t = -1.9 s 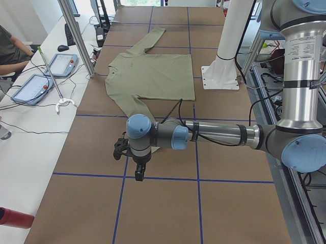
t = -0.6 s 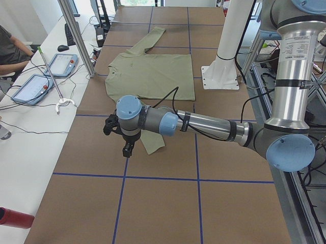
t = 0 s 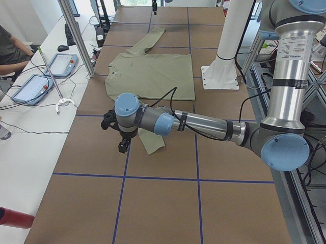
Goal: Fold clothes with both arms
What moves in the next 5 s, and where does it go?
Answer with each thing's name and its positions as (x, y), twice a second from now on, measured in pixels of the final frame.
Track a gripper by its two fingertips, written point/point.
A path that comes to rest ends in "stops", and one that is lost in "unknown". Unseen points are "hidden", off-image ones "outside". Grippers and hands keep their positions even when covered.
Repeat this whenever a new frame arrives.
robot's right gripper: (156, 16)/(154, 13) (156, 25)/(155, 21) (158, 28)/(157, 24) (159, 30)/(158, 26) (160, 31)/(159, 27) (160, 31)/(159, 27) (160, 30)/(159, 29) (158, 28)/(158, 28) (154, 24)/(154, 24) (145, 27)/(145, 27) (136, 37)/(136, 37)

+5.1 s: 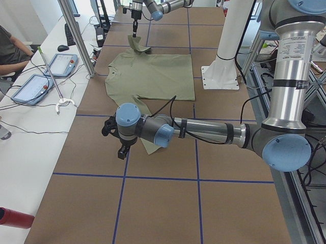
robot's left gripper: (125, 156)/(133, 140) (125, 156)/(133, 141) (125, 157)/(133, 141) (125, 157)/(133, 141) (124, 157)/(133, 142) (124, 162)/(132, 146) (124, 155)/(129, 140) (136, 151)/(137, 136) (153, 148)/(151, 135) (160, 151)/(156, 138) (161, 154)/(157, 142)
robot's right gripper: (134, 38)/(134, 38) (129, 49)/(129, 49) (134, 65)/(134, 65) (133, 75)/(133, 74) (137, 86)/(136, 84) (137, 87)/(136, 80) (137, 72)/(137, 66) (142, 53)/(142, 47) (147, 36)/(147, 30) (149, 34)/(148, 28) (149, 33)/(148, 27)

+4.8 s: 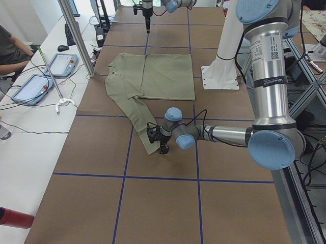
olive green long-sleeve shirt: (146, 86) (146, 86) (146, 86) (146, 86) (146, 86) (146, 84) (146, 83) (146, 80) (147, 77) stops
robot's left gripper: (161, 153)/(157, 141) (160, 154)/(157, 142) (160, 153)/(157, 143) (159, 149)/(158, 146) (158, 147)/(158, 146) (157, 134)/(157, 134) (145, 106)/(145, 105) (133, 72)/(133, 71) (126, 43)/(126, 42) (137, 41)/(136, 41) (141, 47)/(141, 47)
robot's right gripper: (149, 34)/(148, 28) (148, 33)/(148, 27) (148, 33)/(148, 27) (149, 33)/(148, 27) (148, 32)/(148, 26) (149, 31)/(149, 25) (154, 29)/(155, 23) (158, 23)/(158, 17) (159, 19)/(159, 14) stops

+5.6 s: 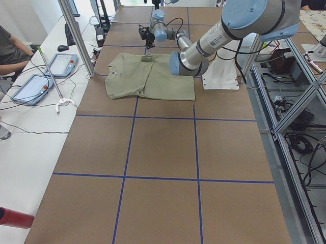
robot's left gripper: (148, 49)/(147, 48) (149, 50)/(147, 41) (152, 57)/(150, 47) (156, 69)/(156, 60) (165, 84)/(166, 74) (166, 84)/(167, 74) (166, 82)/(167, 72) (167, 80)/(168, 70) stops
robot's right gripper: (158, 20)/(159, 14) (158, 21)/(158, 15) (157, 22)/(157, 17) (159, 28)/(159, 24) (169, 40)/(170, 35) (182, 51)/(183, 46) (186, 58)/(187, 53) (186, 59)/(187, 53) (188, 58)/(188, 53) stops

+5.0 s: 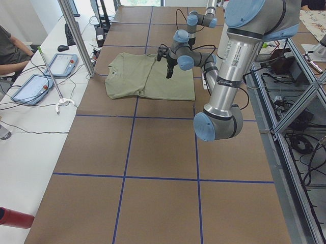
robot's left gripper: (167, 78)/(168, 68) (167, 78)/(169, 68) (167, 78)/(168, 67) (167, 78)/(169, 68) (178, 85)/(177, 75) (194, 94)/(191, 85) (194, 100)/(191, 91) (192, 100)/(189, 91) (193, 102)/(190, 92) (193, 102)/(191, 93) (193, 102)/(191, 95)
robot's right gripper: (189, 59)/(190, 54) (190, 59)/(190, 55) (190, 58)/(190, 56) (190, 56)/(190, 56) (190, 55)/(190, 55) (188, 54)/(188, 54) (187, 53)/(187, 52) stops

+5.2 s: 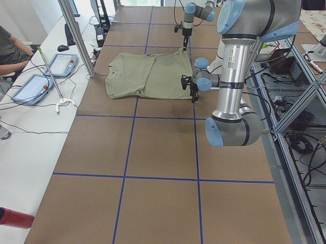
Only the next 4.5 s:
olive green long-sleeve shirt: (149, 75) (149, 75) (150, 74) (151, 72) (153, 71) (156, 73) (159, 74) (159, 75) (156, 75) (152, 76)
robot's left gripper: (193, 102)/(191, 96) (192, 99)/(191, 95) (192, 96)/(192, 95) (192, 91)/(192, 90) (199, 81)/(199, 81) (215, 76)/(215, 75) (208, 75)/(208, 75) (192, 73)/(191, 72) (172, 71)/(172, 71) (160, 75)/(160, 75)
robot's right gripper: (185, 51)/(185, 51) (184, 51)/(184, 51) (184, 51)/(184, 51) (186, 47)/(186, 47) (193, 43)/(193, 43) (198, 39)/(198, 39) (189, 38)/(189, 38) (178, 38)/(178, 38) (163, 37)/(163, 37) (151, 37)/(152, 37)

